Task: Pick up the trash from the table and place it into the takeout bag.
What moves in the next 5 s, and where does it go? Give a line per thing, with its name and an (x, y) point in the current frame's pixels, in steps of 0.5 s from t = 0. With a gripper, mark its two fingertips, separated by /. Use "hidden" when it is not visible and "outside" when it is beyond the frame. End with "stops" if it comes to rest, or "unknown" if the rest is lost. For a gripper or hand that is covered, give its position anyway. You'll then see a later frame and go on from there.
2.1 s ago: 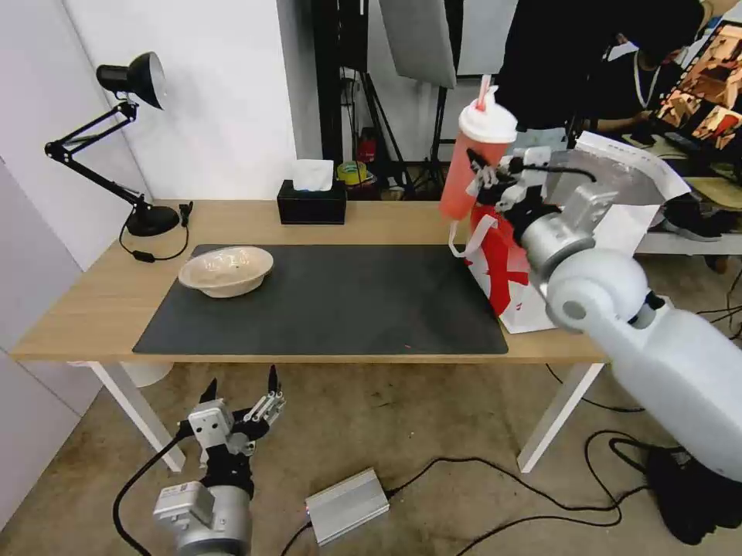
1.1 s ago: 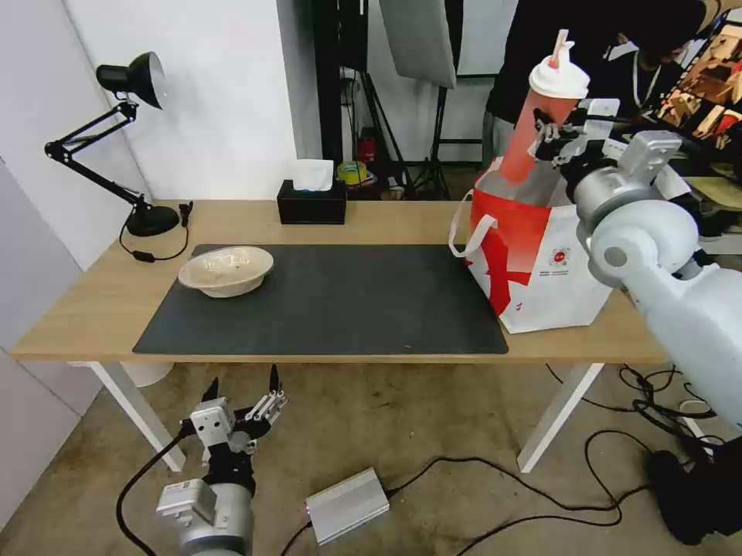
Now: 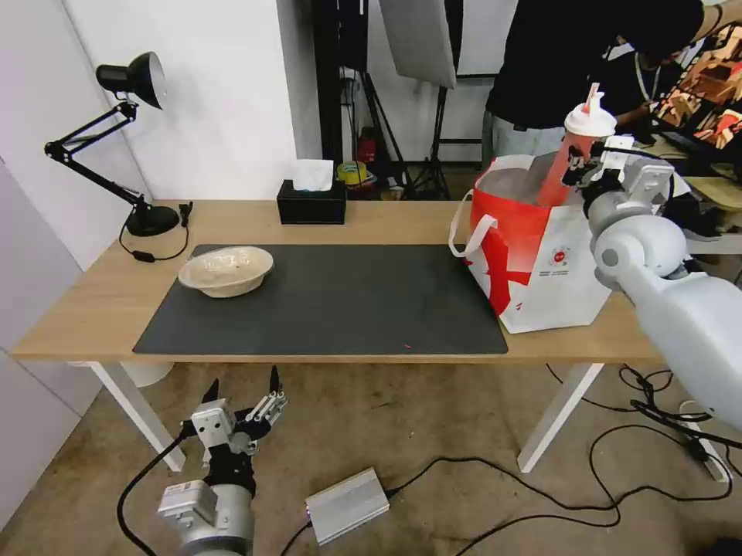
pink drink cup with white lid and straw: (574, 158) (556, 180) (538, 202) (536, 211) (538, 220) hidden hidden hidden hidden hidden hidden
robot's right gripper: (575, 148)/(573, 148) (567, 160)/(556, 160) (574, 169)/(532, 172) (590, 183)/(535, 194) (594, 180)/(538, 193) (592, 175)/(537, 189) (593, 172)/(537, 187) (588, 147)/(531, 154) (606, 133)/(546, 129) (595, 159)/(534, 155) (553, 197)/(492, 197)

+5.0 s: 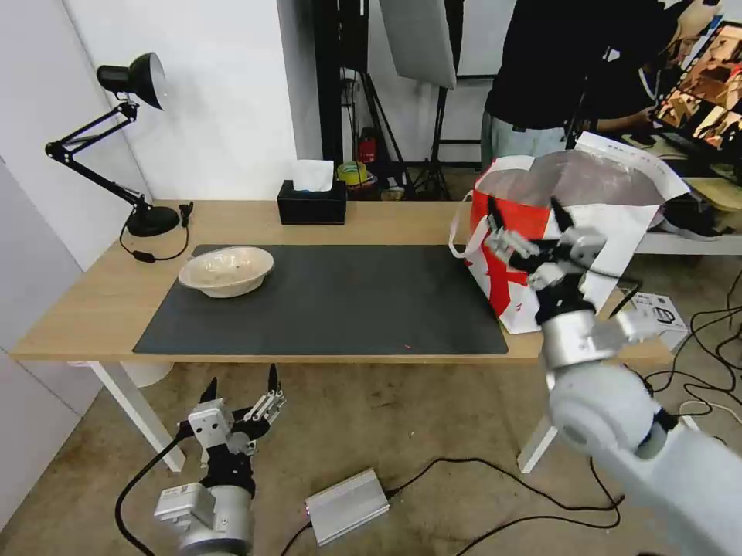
robot's left gripper: (214, 383)/(274, 367) (213, 385)/(274, 368) (214, 386)/(275, 369) (213, 386)/(273, 369) (212, 386)/(273, 369) (213, 386)/(273, 369) (213, 386)/(273, 369) (198, 373)/(256, 351) (197, 349)/(240, 316) (202, 326)/(227, 284) (207, 320)/(226, 275)
robot's right gripper: (553, 197)/(492, 197) (528, 267)/(470, 270) (510, 319)/(453, 323) (513, 345)/(455, 348) (518, 358)/(459, 361) stops

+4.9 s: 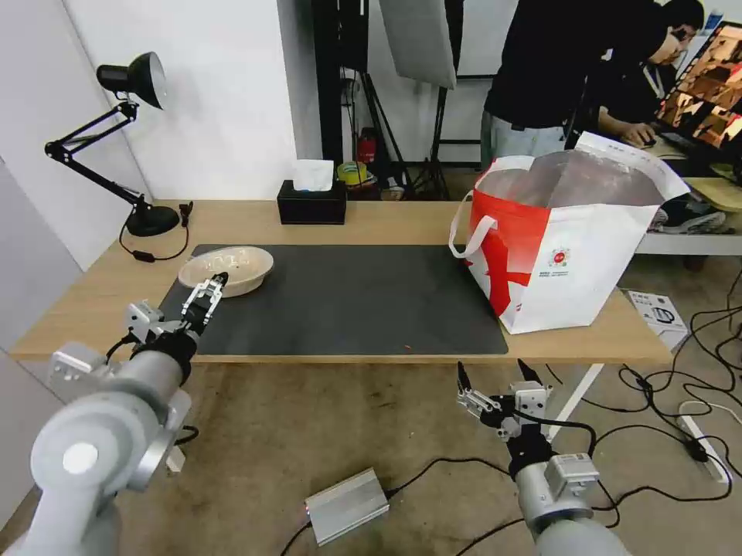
robot's left gripper: (206, 319)/(225, 274) (209, 320)/(229, 275) (209, 308)/(229, 264) (203, 300)/(222, 256) (204, 296)/(222, 253) (209, 298)/(226, 255) (207, 299)/(224, 257) (209, 301)/(225, 261) (213, 298)/(229, 259) (217, 297)/(234, 259) (224, 290)/(234, 265)

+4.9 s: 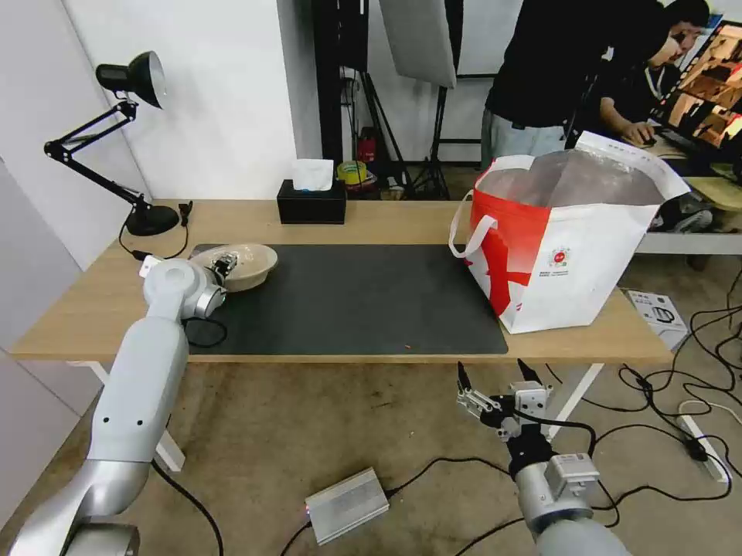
beige oval takeout bowl: (231, 268) (238, 263) (242, 266) (253, 234) (276, 214) (326, 181) (376, 148) (419, 110) (454, 76) (493, 101) (518, 131)
robot's left gripper: (221, 292)/(234, 262) (230, 285)/(234, 275) (231, 278)/(231, 278) (239, 247)/(239, 247) (261, 225)/(261, 225) (312, 186)/(312, 186) (361, 164)/(361, 164) (402, 122)/(402, 122) (432, 85)/(432, 84) (470, 108)/(470, 108) (494, 132)/(494, 132)

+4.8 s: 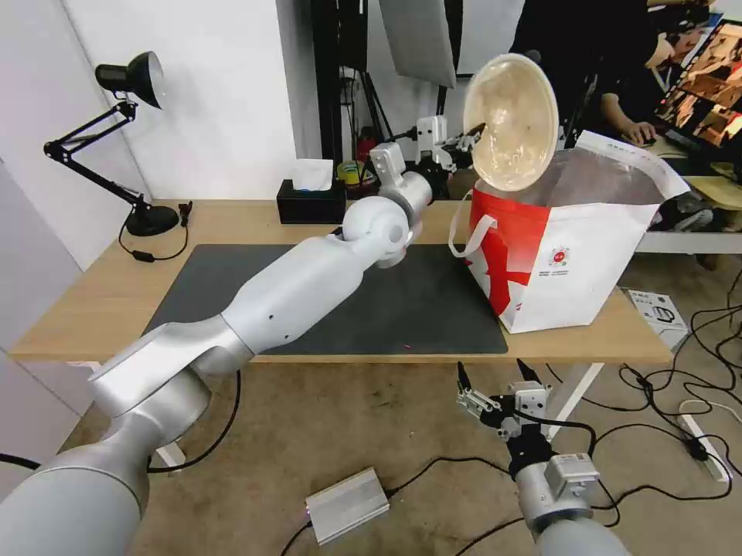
beige oval takeout bowl: (511, 123) (529, 143) (536, 158) (537, 169) hidden hidden hidden hidden hidden hidden hidden
robot's left gripper: (484, 126)/(484, 126) (507, 144)/(507, 144) (505, 155)/(505, 155) (510, 160)/(514, 162) (502, 153)/(532, 164) (493, 144)/(543, 161) (445, 134)/(498, 154) (364, 160)/(420, 175) (281, 230)/(338, 242) (255, 285)/(315, 291) (222, 308)/(286, 310)

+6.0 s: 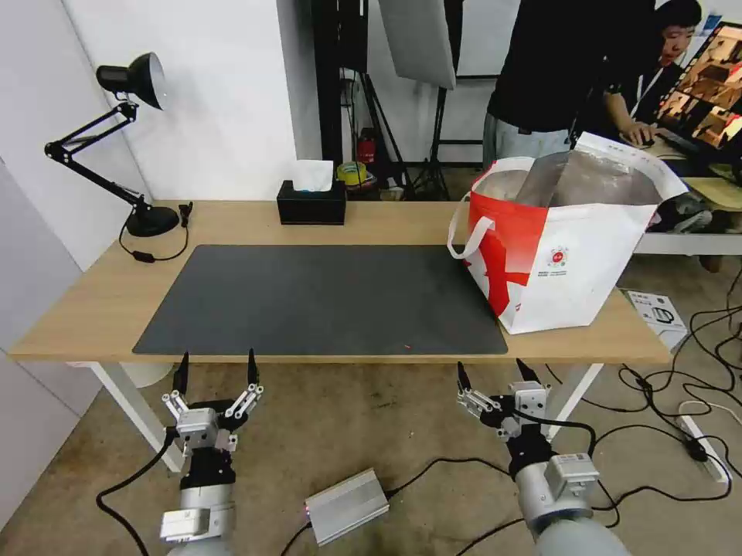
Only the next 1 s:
robot's left gripper: (186, 357)/(252, 352) (187, 375)/(254, 369) (186, 375)/(252, 369)

